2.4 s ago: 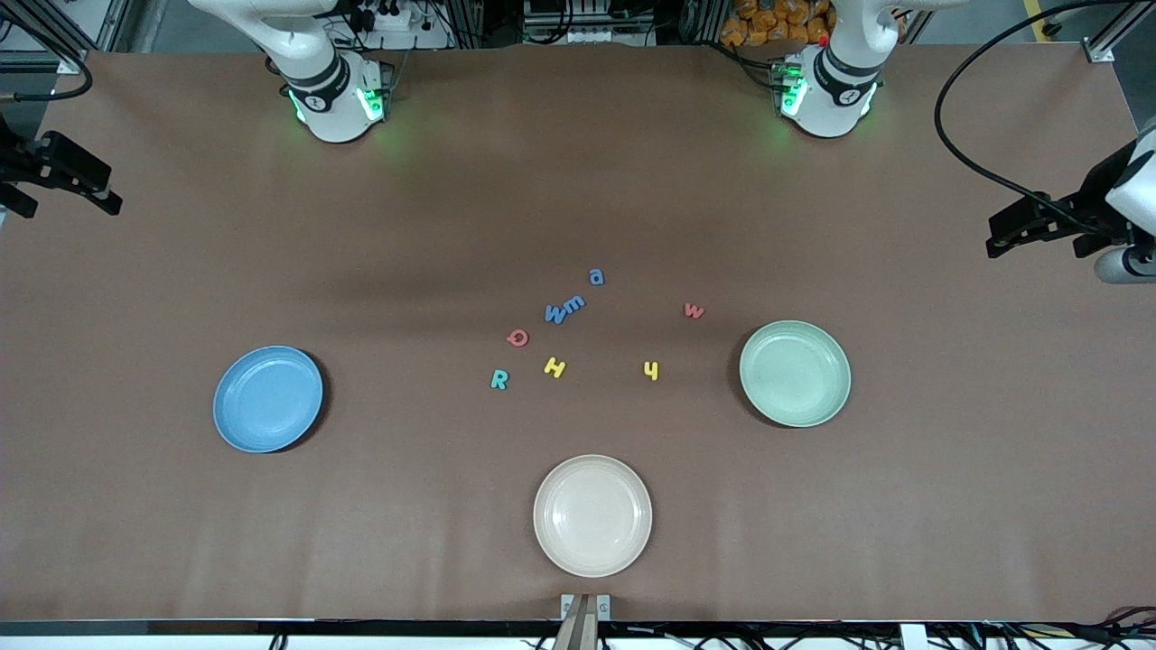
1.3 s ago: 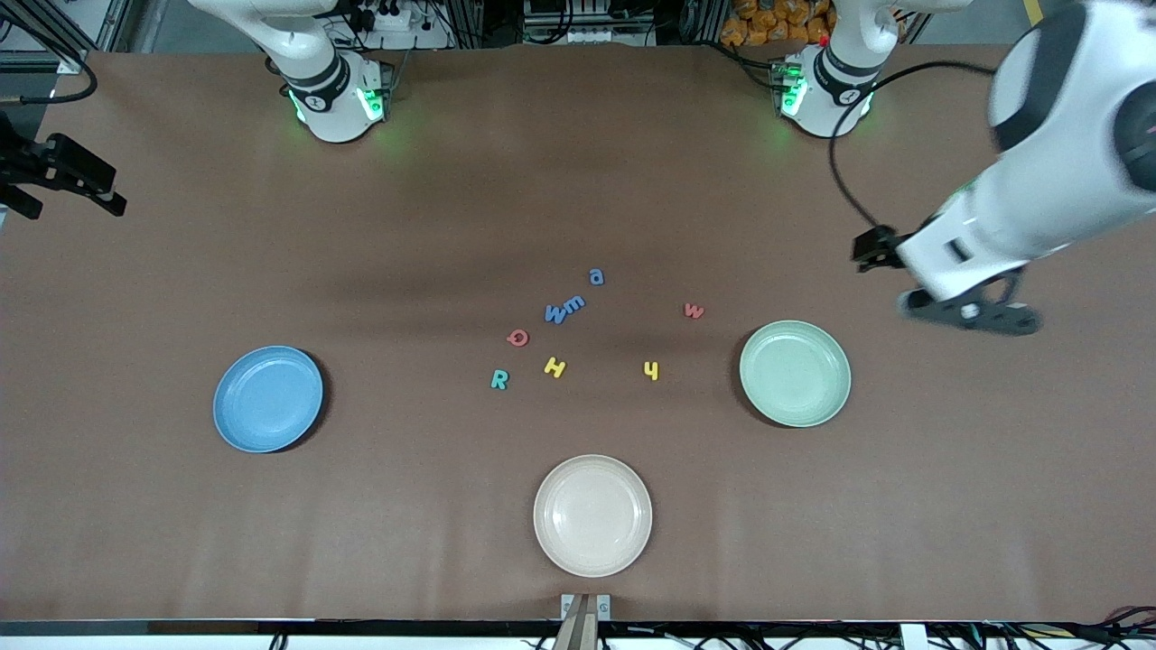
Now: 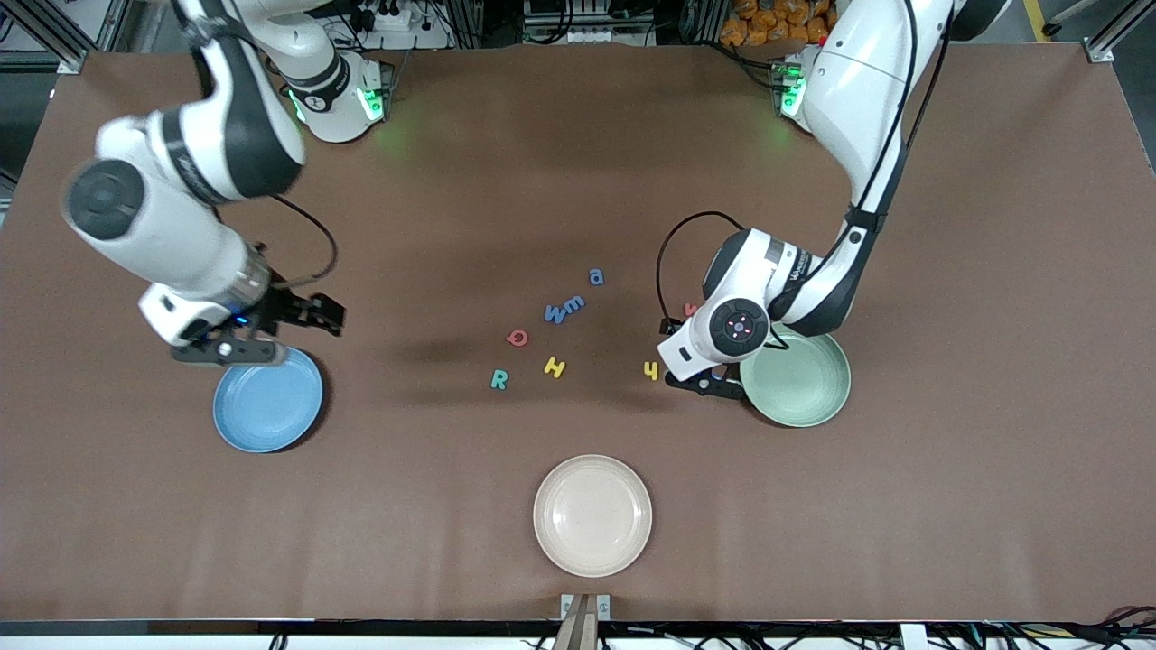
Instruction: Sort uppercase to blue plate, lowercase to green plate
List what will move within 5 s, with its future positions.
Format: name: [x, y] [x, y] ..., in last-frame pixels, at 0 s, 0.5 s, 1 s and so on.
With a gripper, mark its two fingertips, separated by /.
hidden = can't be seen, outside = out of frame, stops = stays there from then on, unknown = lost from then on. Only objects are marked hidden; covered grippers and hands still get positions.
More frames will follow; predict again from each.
robot's left gripper: [675, 332]/[723, 342] [673, 318]/[719, 326] [677, 310]/[722, 317] [673, 312]/[717, 319] [674, 309]/[718, 315] [678, 310]/[711, 315] [682, 311]/[706, 314] [683, 311]/[704, 314] [683, 311]/[704, 314] [684, 315]/[702, 318] [697, 319]/[716, 323]
robot's right gripper: [276, 329]/[334, 329] [364, 358]/[416, 365] [403, 380]/[452, 391] [430, 385]/[477, 399] [450, 387]/[494, 403] [469, 382]/[513, 396] [477, 373]/[521, 385] stops

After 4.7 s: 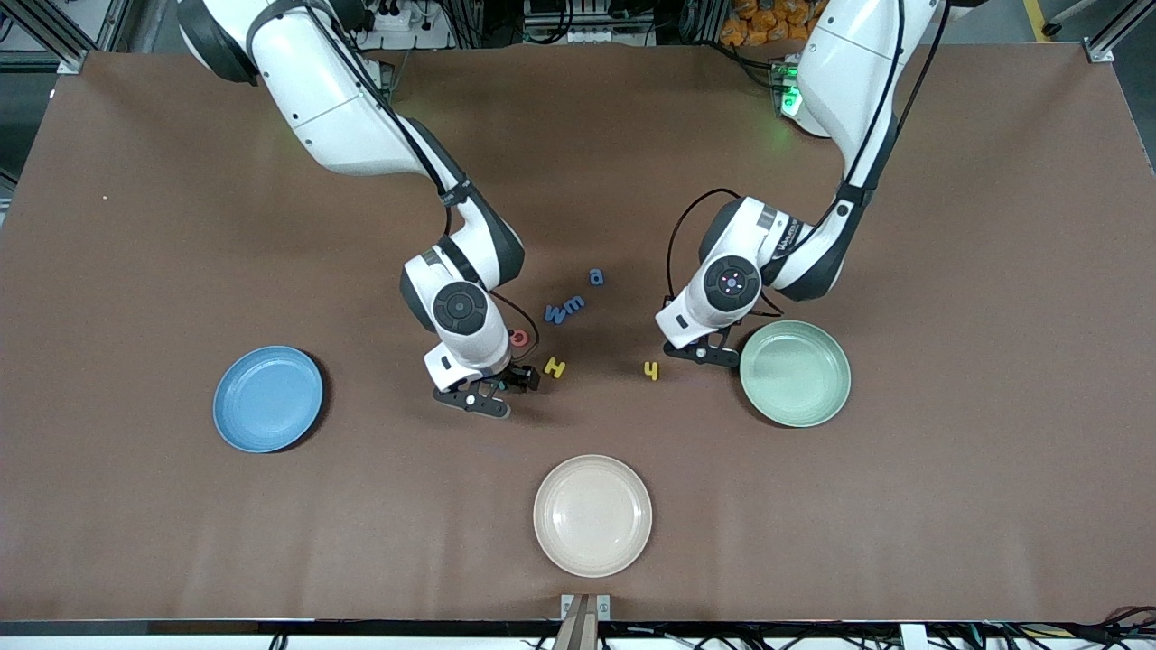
robot's left gripper: [685, 316]/[704, 319] [715, 324]/[734, 328] [765, 341]/[784, 348] [735, 335]/[781, 348] [661, 361]/[708, 371] [644, 383]/[692, 389] [620, 372]/[667, 377] [624, 377]/[670, 382] [627, 375]/[671, 380] [639, 371]/[667, 374] [644, 371]/[664, 373]

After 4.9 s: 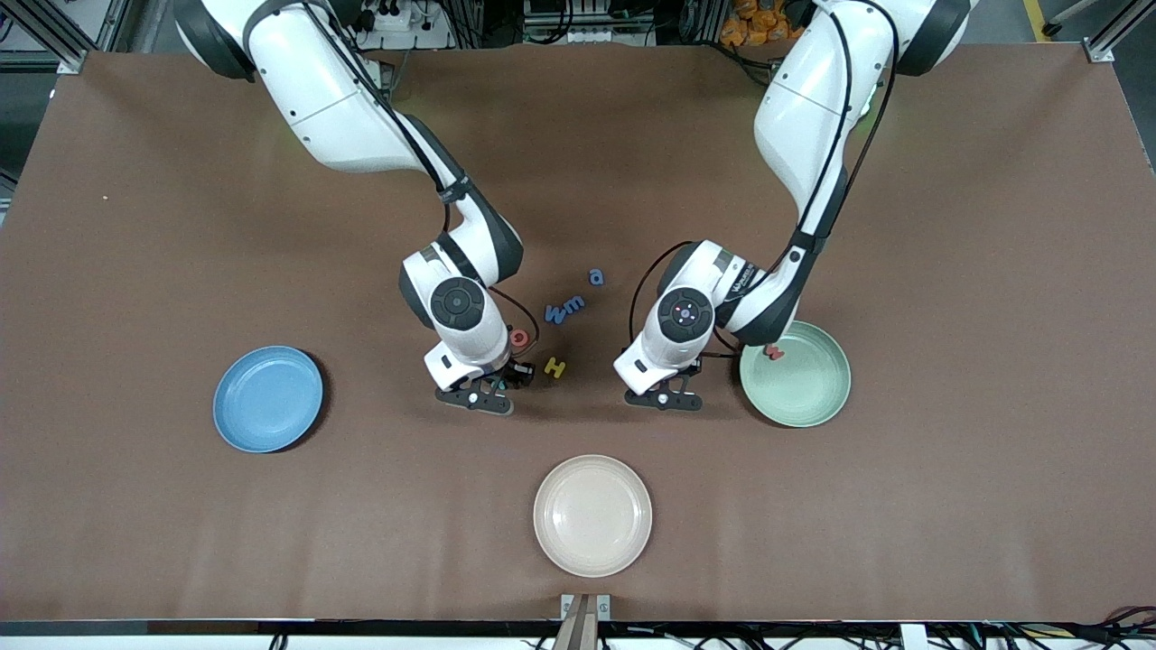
teal letter R: hidden [493, 394] hidden hidden hidden [280, 403] [280, 403] [280, 403] [280, 403] [280, 403] hidden
robot's left gripper: [644, 371]/[665, 373] [648, 370]/[661, 371] [660, 372]/[674, 373] [721, 376]/[735, 377] [792, 387]/[807, 391] [783, 380]/[825, 393] [705, 368]/[755, 375] [612, 337]/[662, 341] [581, 312]/[630, 312] [573, 298]/[619, 295] [579, 289]/[623, 285]
robot's right gripper: [490, 377]/[516, 382] [493, 383]/[507, 386] [440, 408]/[453, 412] [353, 407]/[367, 410] [286, 394]/[301, 395] [245, 392]/[268, 392] [238, 393]/[287, 391] [254, 396]/[304, 396] [268, 394]/[317, 396] [281, 392]/[330, 396] [300, 390]/[347, 394]

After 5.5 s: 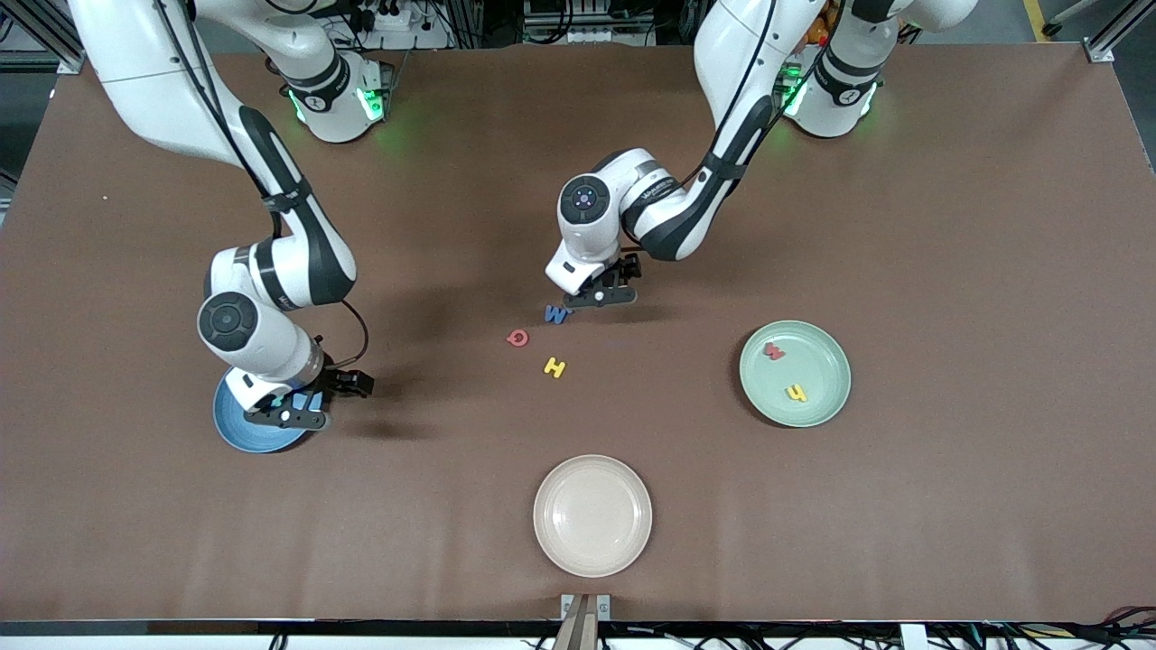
robot's left gripper: [578, 285]/[622, 280] [578, 280]/[622, 276] [581, 281]/[618, 277] [578, 282]/[615, 279] [580, 282]/[616, 279] [584, 282]/[614, 279] [586, 281]/[606, 280] [589, 282]/[601, 280] [594, 288]/[607, 287] [629, 310]/[642, 310] [685, 337]/[700, 338]
robot's right gripper: [314, 387]/[362, 392] [328, 386]/[376, 390] [332, 385]/[380, 390] [332, 385]/[380, 390] [332, 385]/[380, 390] [332, 385]/[380, 390] [332, 385]/[380, 390] [332, 385]/[380, 390] [334, 384]/[381, 390] [364, 382]/[411, 389] [439, 377]/[487, 377]

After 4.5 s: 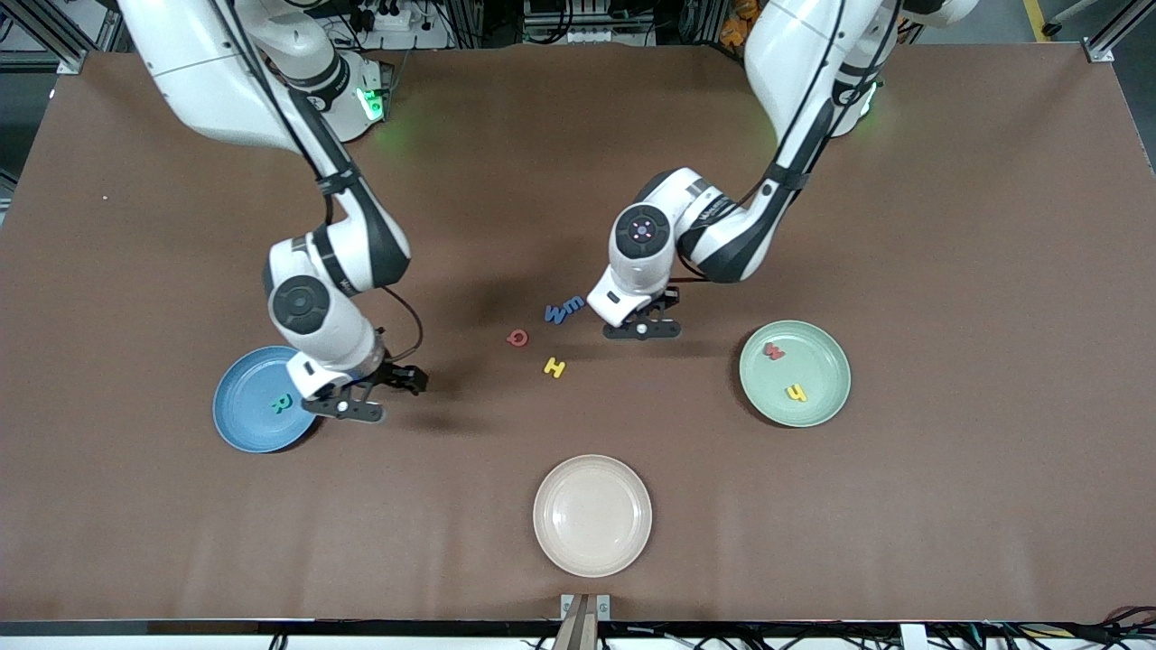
robot's left gripper: [631, 311]/[645, 310] [689, 339]/[704, 340] [760, 367]/[775, 370] [779, 374]/[793, 377] [792, 374]/[810, 377] [769, 368]/[817, 379] [704, 369]/[753, 374] [651, 364]/[699, 367] [636, 363]/[684, 367] [606, 350]/[655, 351] [571, 319]/[618, 322]
robot's right gripper: [368, 382]/[415, 389] [441, 376]/[490, 376] [469, 361]/[515, 349] [483, 352]/[523, 328] [502, 349]/[535, 318] [508, 355]/[538, 322] [500, 359]/[529, 326] [500, 357]/[527, 326] [508, 348]/[519, 336] [453, 375]/[467, 363] [309, 404]/[328, 397]

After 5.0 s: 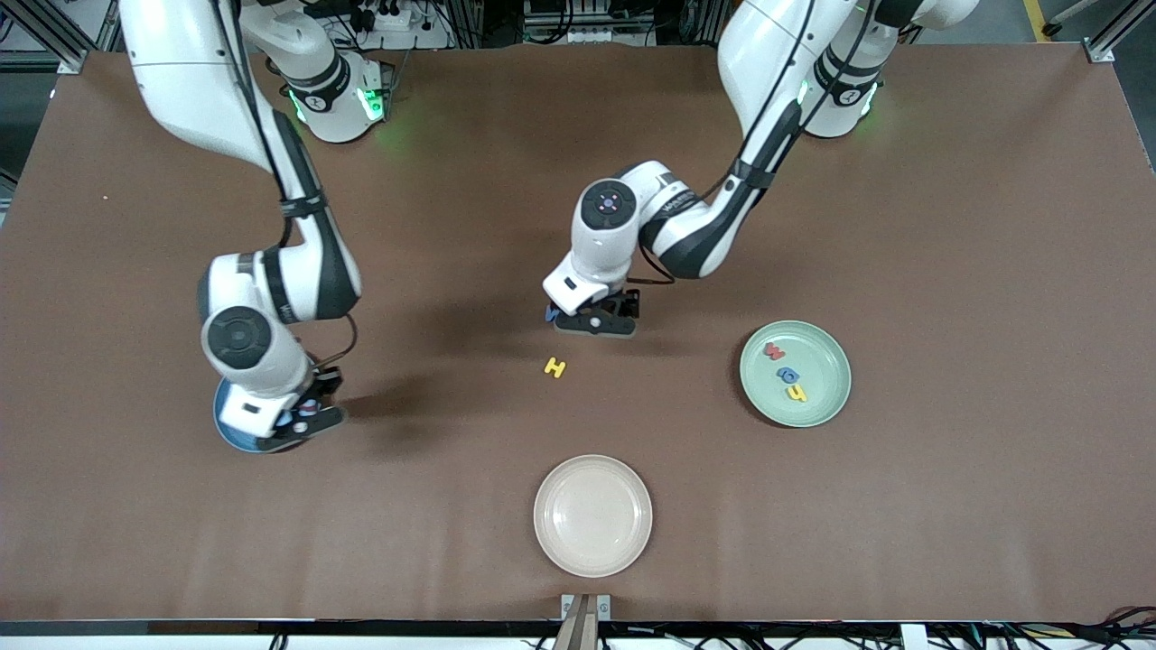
robot's left gripper: [567, 316]/[615, 319] [557, 285]/[600, 296] [564, 289]/[603, 307] [566, 290]/[599, 316] [570, 290]/[601, 317] [563, 293]/[594, 320] [562, 297]/[587, 320] [567, 305]/[578, 315] [575, 307]/[585, 315] [626, 319]/[637, 326] [730, 347]/[742, 355]
robot's right gripper: [298, 404]/[317, 397] [215, 393]/[236, 389] [205, 394]/[259, 384] [226, 396]/[280, 390] [229, 397]/[282, 394] [230, 395]/[283, 395] [248, 396]/[300, 401] [257, 398]/[309, 404] [279, 396]/[330, 404] [340, 383]/[388, 397] [435, 352]/[479, 369]

